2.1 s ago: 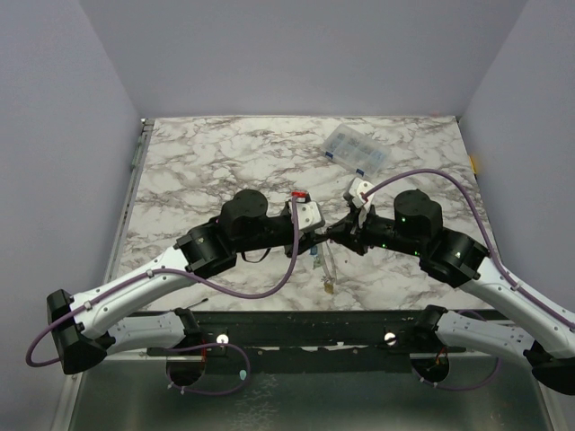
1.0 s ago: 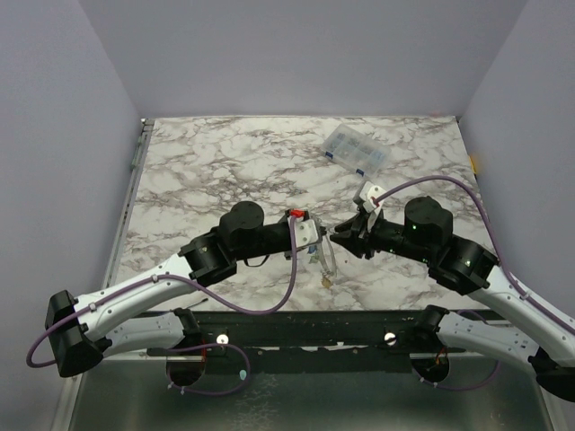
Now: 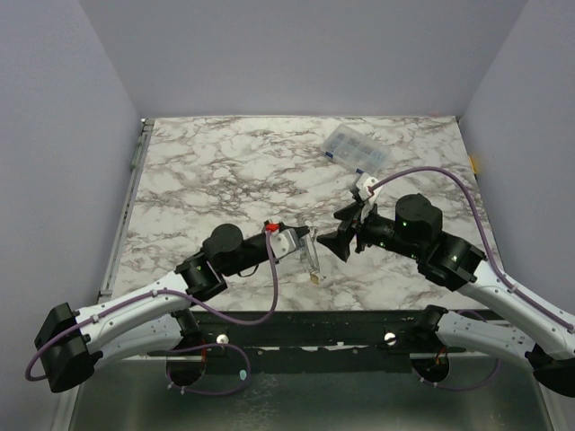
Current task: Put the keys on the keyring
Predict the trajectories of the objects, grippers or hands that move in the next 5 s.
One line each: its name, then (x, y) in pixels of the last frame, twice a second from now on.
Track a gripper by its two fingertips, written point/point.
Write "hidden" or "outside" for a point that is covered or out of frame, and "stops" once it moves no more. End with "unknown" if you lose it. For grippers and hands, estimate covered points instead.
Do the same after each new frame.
large metal keyring with tagged keys: (310, 251) (308, 243) (309, 242) (311, 245) (309, 243) (310, 246) (314, 259) (314, 264) (315, 270) stops
robot's left gripper: (310, 229)/(310, 229) (310, 225)/(310, 225) (312, 227)/(312, 227) (312, 227)/(312, 227) (312, 228)/(312, 228) (312, 229)/(312, 229) (314, 241)/(314, 241) (315, 246)/(315, 246) (318, 254)/(318, 254) stops
robot's right gripper: (317, 237)/(333, 215) (315, 237)/(325, 219) (315, 233)/(322, 219) (314, 228)/(319, 217) (314, 225)/(317, 220) (313, 232)/(322, 214) (316, 251)/(327, 221) (328, 255)/(337, 226) (322, 256)/(325, 237) (317, 258)/(318, 244) (315, 256)/(315, 253)

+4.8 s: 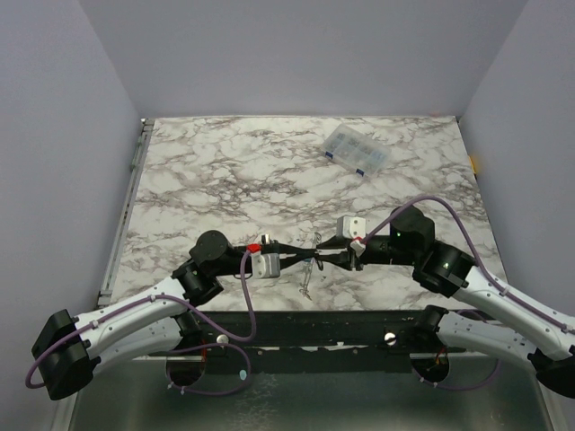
large metal keyring with tagged keys: (311, 266) (312, 270) (316, 272) (325, 271) (332, 263) stops
robot's left gripper: (318, 253)/(318, 253) (318, 253)/(318, 253) (320, 244)/(321, 260) (324, 248)/(324, 266) (318, 237)/(321, 258) (328, 254)/(333, 272) (330, 256)/(330, 256) (326, 257)/(326, 257) (322, 259)/(322, 259) stops
robot's right gripper: (315, 258)/(316, 248) (315, 255)/(315, 254) (325, 257)/(325, 256) (331, 256)/(331, 256) (342, 255)/(342, 255) (346, 248)/(346, 248) (348, 247)/(348, 247) (346, 250)/(346, 250) stops

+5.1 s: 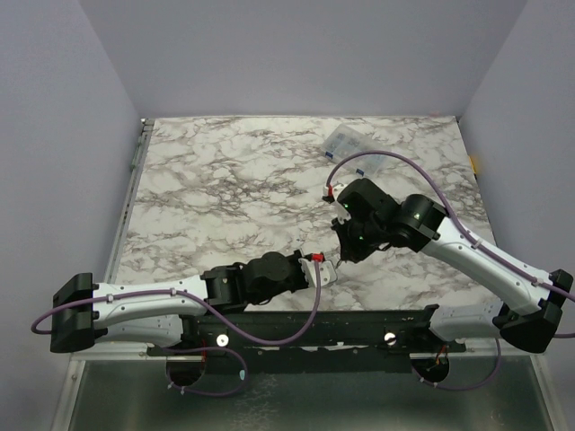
large metal keyring with tagged keys: (333, 261) (334, 267) (337, 269) (341, 268) (340, 272) (338, 267) (334, 259) (338, 246) (341, 242) stops
robot's left gripper: (319, 259)/(319, 259) (323, 252)/(328, 279) (338, 254)/(341, 279) (333, 249)/(337, 272) (337, 256)/(339, 268) (340, 260)/(340, 260) (335, 253)/(335, 253) (337, 241)/(337, 241) (340, 236)/(340, 236) (340, 234)/(340, 234) (334, 233)/(334, 233)
robot's right gripper: (344, 255)/(345, 255) (341, 261)/(341, 261) (341, 257)/(341, 257) (344, 256)/(345, 255) (344, 262)/(344, 261) (341, 272)/(343, 260) (336, 279)/(340, 255) (332, 269)/(339, 245) (328, 258)/(333, 242) (329, 250)/(329, 248) (331, 248)/(331, 248)

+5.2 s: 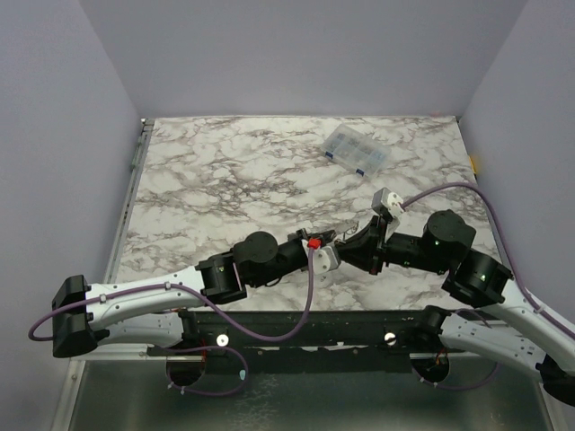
large metal keyring with tagged keys: (339, 241) (334, 242) (321, 243) (312, 237) (281, 210) (264, 138) (283, 160) (301, 203) (304, 221) stops
robot's left gripper: (335, 232)/(335, 232) (329, 228)/(335, 243) (310, 231)/(317, 267) (248, 176)/(270, 197) (187, 163)/(215, 167) (169, 165)/(197, 165) (166, 166)/(194, 166) (167, 166)/(196, 165) (169, 165)/(197, 165) (180, 164)/(208, 165) (184, 164)/(212, 166)
robot's right gripper: (331, 250)/(331, 250) (332, 248)/(332, 247) (329, 234)/(329, 233) (317, 212)/(318, 212) (279, 188)/(280, 187) (264, 108)/(265, 108) (300, 215)/(301, 214) (315, 232)/(319, 230) (316, 239)/(331, 232) (324, 232)/(341, 226) (311, 241)/(328, 234)

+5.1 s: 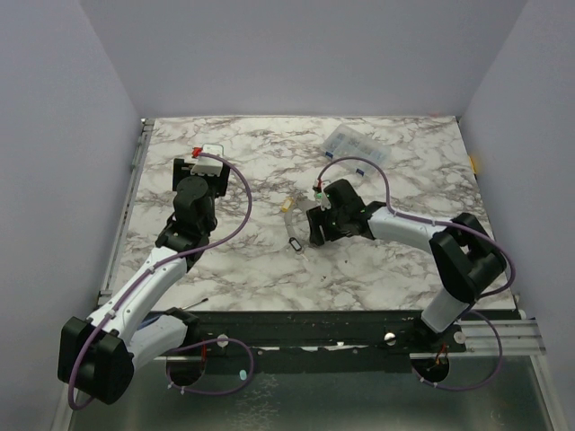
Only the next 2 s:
robot's left gripper: (185, 164)/(212, 166) (186, 163)/(222, 168) (203, 166)/(238, 174) (208, 168)/(242, 178) (208, 169)/(241, 179)
robot's right gripper: (311, 240)/(328, 233) (326, 198)/(353, 186) (344, 187)/(372, 176) (351, 193)/(379, 183) (351, 196)/(379, 186)

